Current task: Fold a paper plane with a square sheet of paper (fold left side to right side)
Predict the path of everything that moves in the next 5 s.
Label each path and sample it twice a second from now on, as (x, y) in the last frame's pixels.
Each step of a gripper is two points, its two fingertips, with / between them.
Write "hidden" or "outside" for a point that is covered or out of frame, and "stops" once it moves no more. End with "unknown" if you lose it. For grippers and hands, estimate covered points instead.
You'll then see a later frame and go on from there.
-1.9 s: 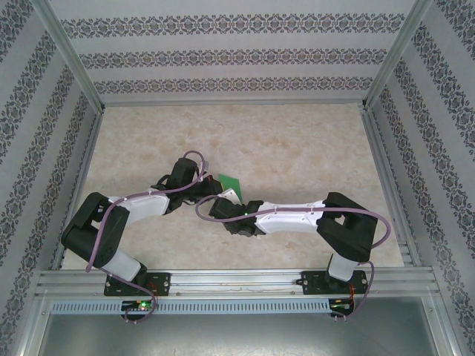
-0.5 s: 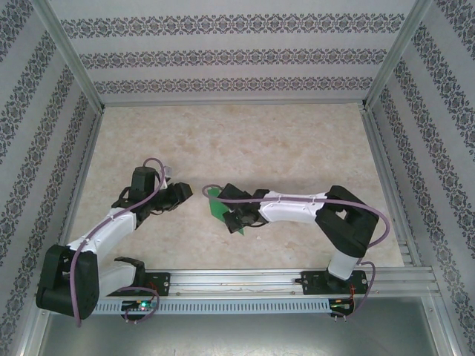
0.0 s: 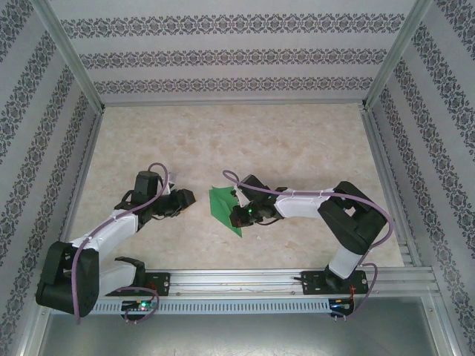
robot's left gripper: (192, 203)/(197, 200) (205, 209)/(212, 205) (216, 206)/(224, 202) (220, 206)/(228, 202) stops
robot's right gripper: (232, 223)/(232, 223) (234, 221)/(234, 221) (233, 221)/(233, 221) (233, 221)/(233, 221) (232, 221)/(233, 221) (234, 212)/(239, 213) (235, 211)/(240, 213) (233, 210)/(236, 211) (236, 211)/(236, 211) stops

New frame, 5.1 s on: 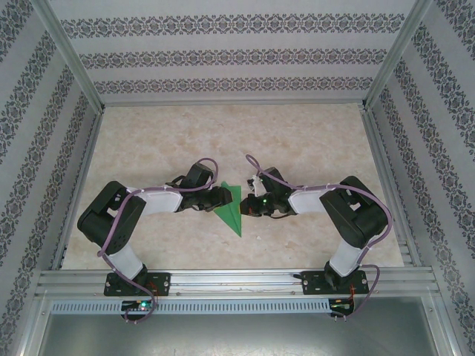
robot's left gripper: (222, 204)/(231, 201) (222, 204)/(231, 201) (222, 204)/(231, 201) (222, 204)/(231, 201) (222, 204)/(230, 201) (218, 201)/(225, 199) (232, 200)/(233, 200) stops

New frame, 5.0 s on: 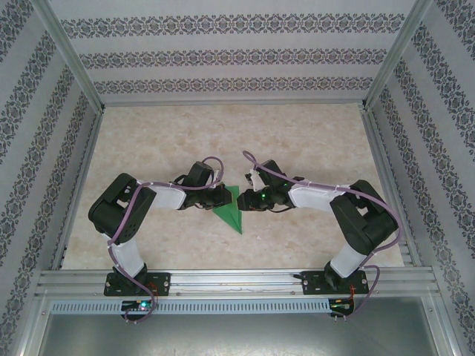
robot's right gripper: (238, 207)/(244, 207) (234, 214)/(241, 214) (230, 218)/(236, 218) (230, 216)/(237, 216) (238, 212)/(246, 213) (237, 219)/(237, 219) (231, 226)/(231, 226) (232, 227)/(232, 227) (233, 228)/(233, 228) stops

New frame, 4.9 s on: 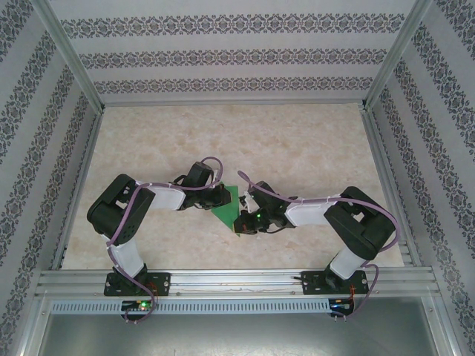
robot's right gripper: (234, 231)/(234, 231) (235, 232)/(235, 232) (235, 234)/(235, 234) (239, 237)/(239, 237) (230, 218)/(230, 218) (233, 220)/(233, 220) stops

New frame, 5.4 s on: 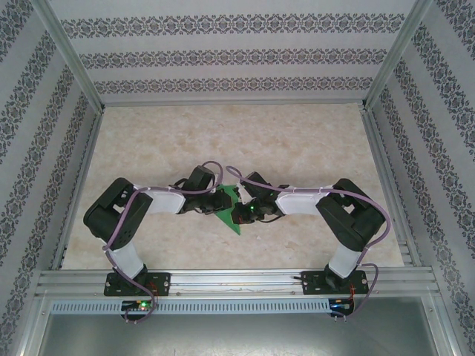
robot's left gripper: (229, 205)/(231, 204) (228, 201)/(230, 200) (222, 190)/(224, 190) (224, 187)/(226, 186) (219, 175)/(221, 174) (210, 181)/(212, 180) (229, 201)/(231, 200) stops

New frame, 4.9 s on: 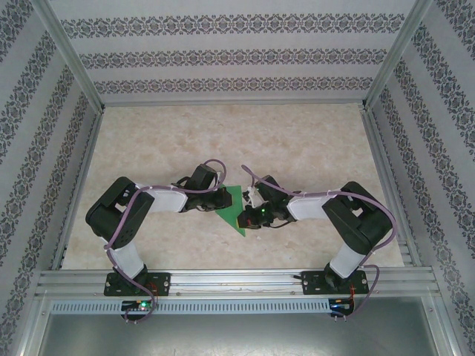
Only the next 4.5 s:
robot's left gripper: (230, 203)/(231, 203) (230, 203)/(231, 203) (230, 203)/(231, 203) (229, 203)/(231, 203) (229, 203)/(231, 202) (229, 203)/(231, 202) (230, 202)/(231, 202) (229, 195)/(233, 194) (205, 186)/(215, 184) (190, 194)/(201, 192)
robot's right gripper: (237, 226)/(237, 226) (238, 228)/(238, 228) (239, 232)/(239, 232) (247, 240)/(247, 240) (234, 221)/(234, 221) (232, 223)/(232, 223) (238, 235)/(238, 235) (248, 217)/(255, 217) (238, 215)/(247, 214) (234, 212)/(237, 211)

